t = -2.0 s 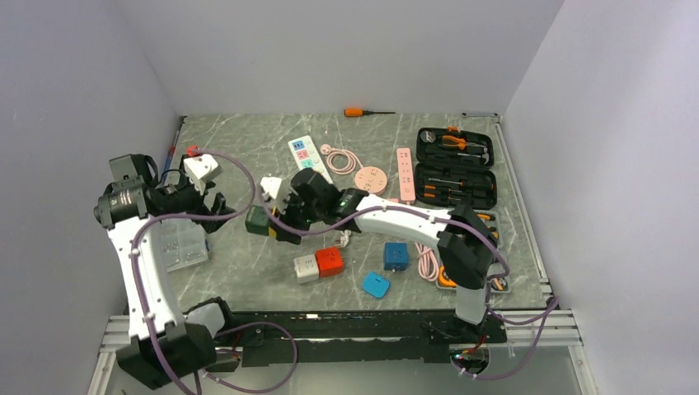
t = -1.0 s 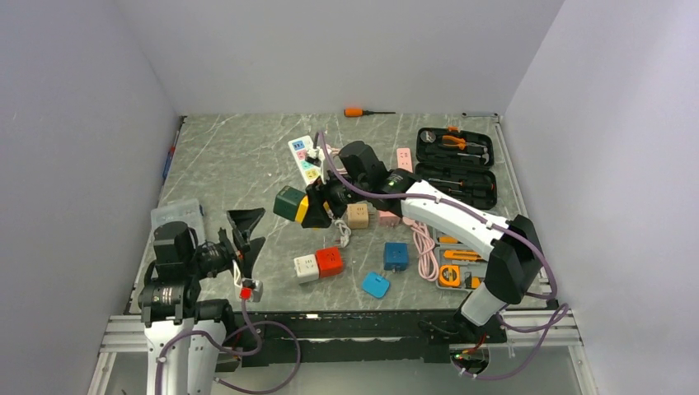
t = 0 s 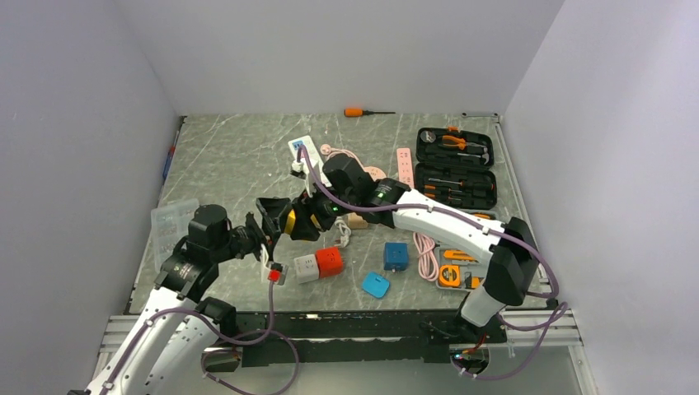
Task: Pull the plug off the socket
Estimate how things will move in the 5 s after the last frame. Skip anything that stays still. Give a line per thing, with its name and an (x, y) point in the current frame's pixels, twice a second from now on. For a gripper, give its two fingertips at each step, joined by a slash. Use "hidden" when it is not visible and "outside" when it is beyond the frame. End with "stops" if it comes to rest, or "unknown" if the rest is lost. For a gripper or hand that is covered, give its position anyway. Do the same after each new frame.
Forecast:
dark green cube plug: (277, 216) (281, 215) (281, 216) (278, 218) (291, 217) (294, 213) hidden hidden hidden hidden (262, 223)
yellow cube socket: (296, 222) (299, 222) (299, 222) (296, 223) (310, 224) (312, 219) (343, 227) (365, 225) (379, 236) stops
robot's left gripper: (290, 201)/(285, 224) (292, 204)/(289, 222) (292, 205)/(288, 223) (288, 207)/(284, 225) (301, 204)/(296, 221) (301, 199)/(298, 216) (261, 199)/(258, 217) (261, 206)/(266, 225) (262, 221)/(269, 237) (254, 216)/(269, 240) (247, 201)/(268, 222)
robot's right gripper: (292, 236)/(303, 221) (296, 235)/(307, 221) (296, 237)/(307, 223) (293, 238)/(303, 225) (306, 239)/(318, 225) (309, 234)/(322, 221) (337, 252)/(350, 239) (364, 236)/(382, 228) (369, 241)/(387, 235) (374, 239)/(392, 234) (373, 236)/(396, 231)

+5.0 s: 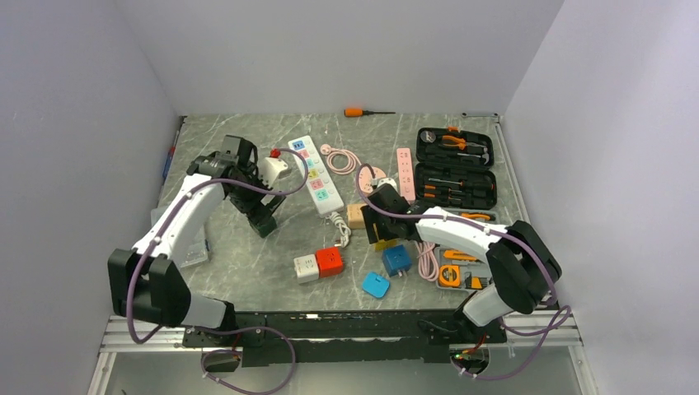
robot's left gripper: (247, 201)/(268, 222) (249, 210)/(269, 232) (245, 216)/(265, 239) (239, 217)/(259, 239) (237, 218)/(259, 239) (237, 217)/(258, 239) (237, 217)/(258, 239) (236, 216)/(258, 238) (234, 216)/(256, 237) (233, 215)/(255, 237) (233, 210)/(255, 236)
robot's right gripper: (373, 235)/(396, 229) (359, 217)/(386, 208) (332, 276)/(341, 248) (327, 274)/(331, 245) (323, 275)/(326, 249) (323, 284)/(327, 260) (318, 282)/(329, 252) (313, 282)/(327, 255) (314, 280)/(328, 256) (322, 278)/(332, 260) (326, 277)/(337, 258)

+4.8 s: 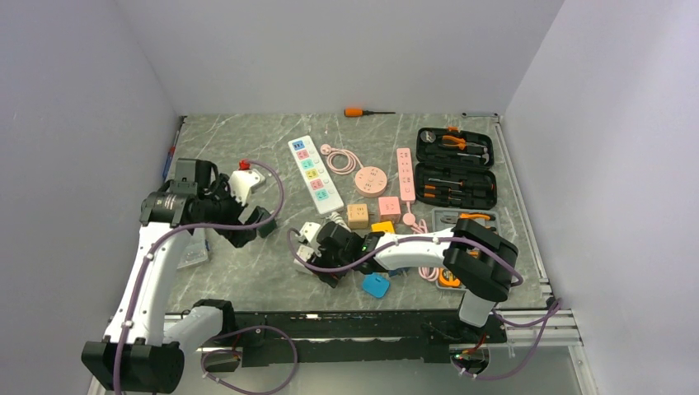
white cube plug: (305, 261) (299, 251) (288, 243) (277, 234) (266, 230) (258, 233) (256, 230) (256, 230) (265, 234) (269, 227) hidden
red cube socket: (327, 268) (314, 249) (306, 240) (299, 231) (290, 227) (282, 228) (279, 226) (278, 226) (293, 232) (317, 231) (343, 217)
robot's left gripper: (233, 213)/(255, 235) (225, 198)/(245, 233) (244, 209)/(258, 246) (261, 221)/(275, 258) (262, 210)/(276, 247) (266, 212)/(276, 245) (266, 214)/(273, 238) (265, 213)/(271, 238) (274, 216)/(278, 241) (264, 212)/(268, 234) (258, 213)/(263, 234)
robot's right gripper: (322, 278)/(333, 260) (313, 259)/(324, 242) (312, 245)/(324, 230) (297, 233)/(309, 218) (285, 242)/(297, 226) (277, 245)/(289, 229) (272, 241)/(286, 224) (268, 244)/(279, 228) (281, 248)/(292, 233) (302, 249)/(314, 235) (314, 245)/(327, 232)

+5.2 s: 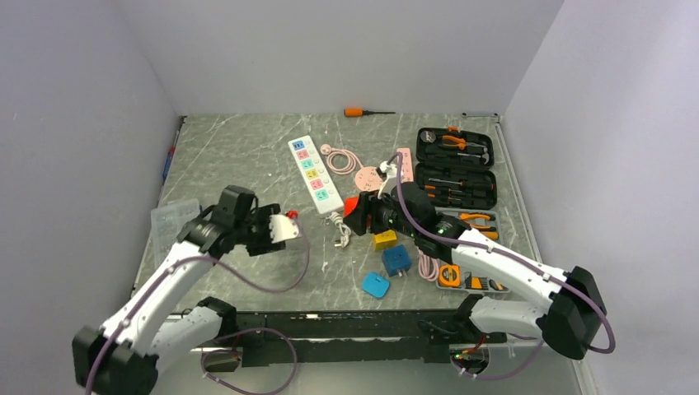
red cube socket: (356, 211) (364, 223) (354, 242) hidden (353, 253) stops
robot's left gripper: (270, 221)/(274, 242) (282, 233)/(286, 252) (290, 238)/(296, 256) (292, 226)/(303, 251) (267, 205)/(285, 223) (237, 193)/(260, 201) (229, 199)/(253, 201) (217, 216)/(246, 215) (213, 208)/(243, 209) (208, 197)/(239, 198) (216, 186)/(247, 188)
robot's right gripper: (345, 220)/(362, 215) (357, 230)/(376, 228) (347, 257)/(366, 251) (342, 260)/(365, 253) (342, 251)/(372, 240) (411, 187)/(443, 194) (458, 199)/(486, 218) (466, 195)/(494, 212) (459, 197)/(489, 207) (447, 204)/(478, 209) (451, 185)/(481, 192)

